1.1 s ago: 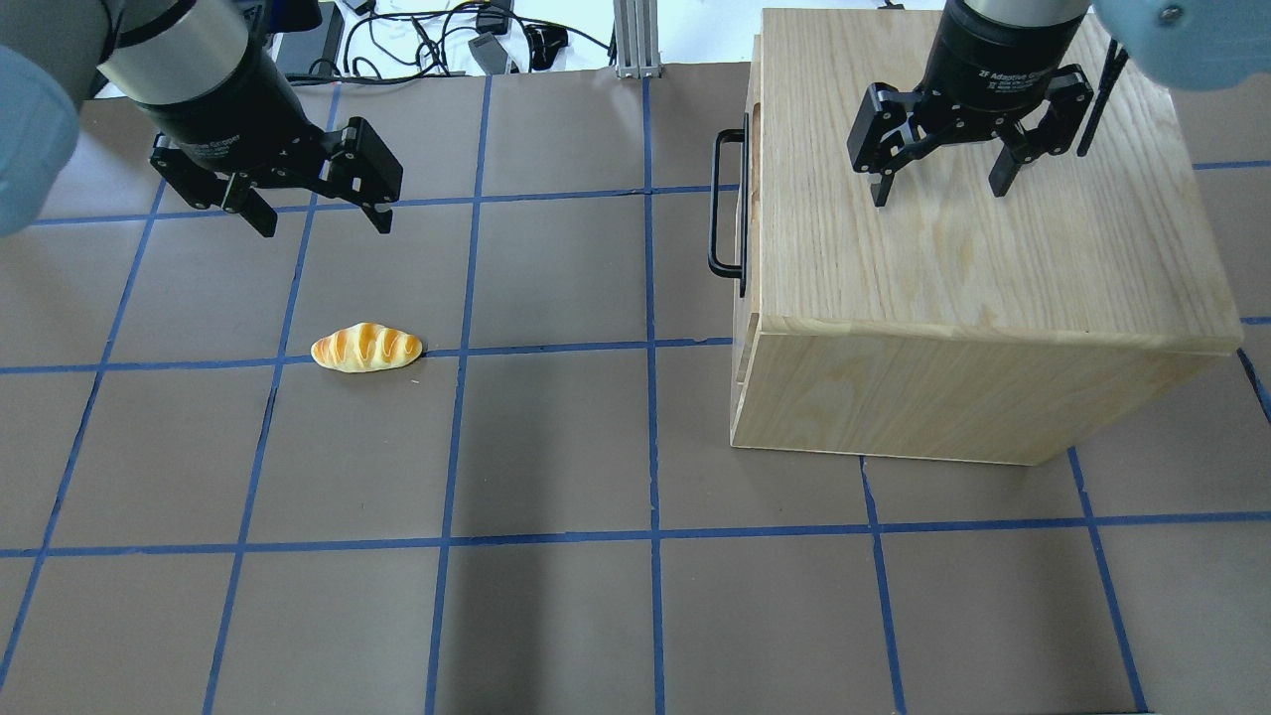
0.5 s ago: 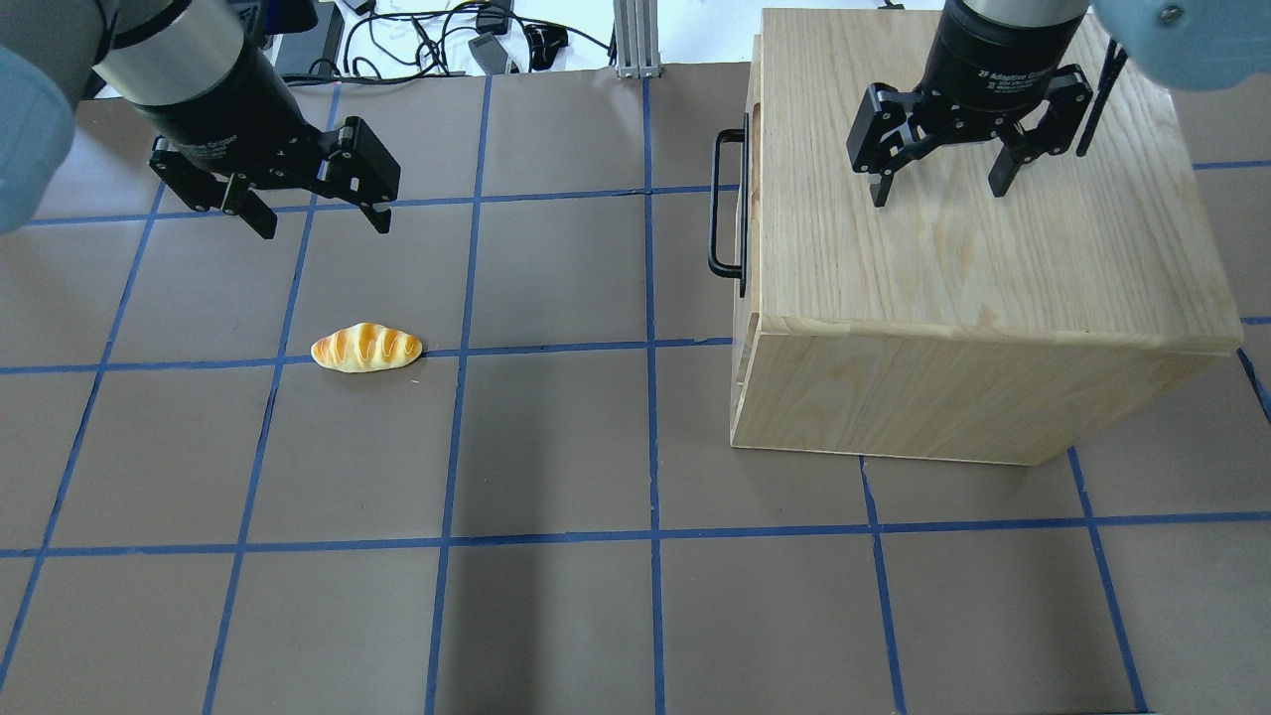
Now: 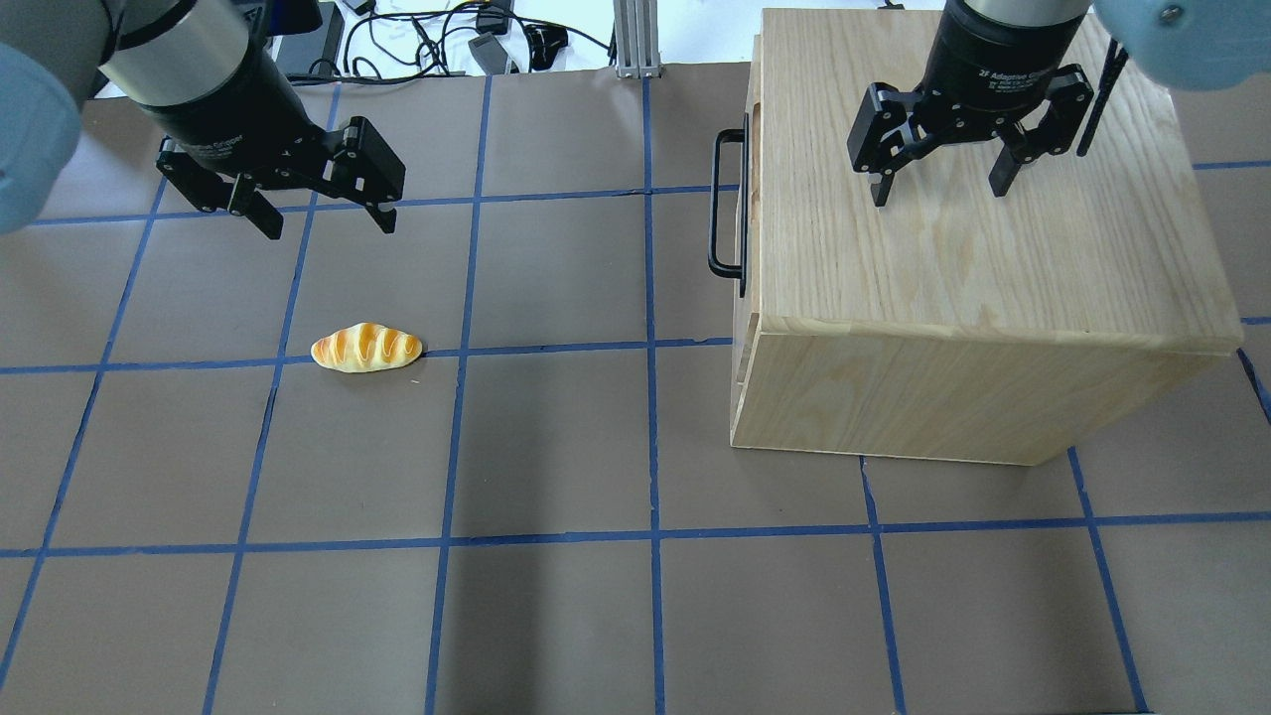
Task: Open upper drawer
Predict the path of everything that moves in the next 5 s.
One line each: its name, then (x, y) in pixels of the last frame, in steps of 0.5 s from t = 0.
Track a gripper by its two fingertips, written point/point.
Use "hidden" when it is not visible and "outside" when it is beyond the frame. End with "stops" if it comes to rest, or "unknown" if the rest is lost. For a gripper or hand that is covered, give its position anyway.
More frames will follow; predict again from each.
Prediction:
wooden drawer with black handle: (904, 210) (904, 210) (904, 210) (904, 210) (904, 210) (904, 210) (904, 210) (904, 210) (904, 210) (885, 210) (838, 209)
robot's left gripper: (283, 231)/(388, 226) (294, 239)/(397, 234) (371, 226)/(463, 207) (533, 219)/(612, 177) (630, 231)/(707, 191) (650, 242)/(726, 202) (652, 248)/(728, 211) (658, 260)/(734, 228) (654, 262)/(731, 235) (633, 252)/(710, 232) (589, 235)/(665, 218)

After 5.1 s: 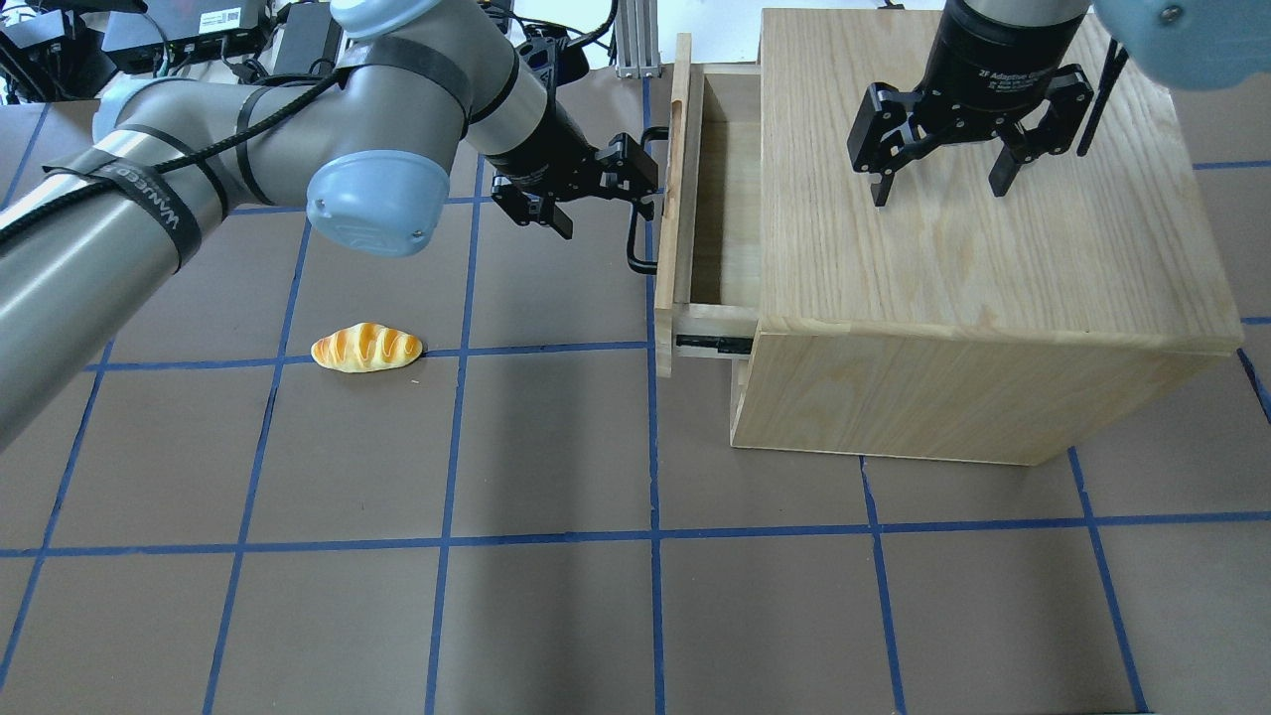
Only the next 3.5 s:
wooden drawer with black handle: (828, 209) (777, 207) (731, 207) (699, 205) stops
robot's left gripper: (575, 232)/(650, 215) (516, 225)/(588, 206) (473, 218)/(544, 195) (444, 218)/(514, 192) (428, 210)/(503, 182) (286, 206)/(385, 199) (220, 213)/(332, 215) (220, 212)/(332, 214)

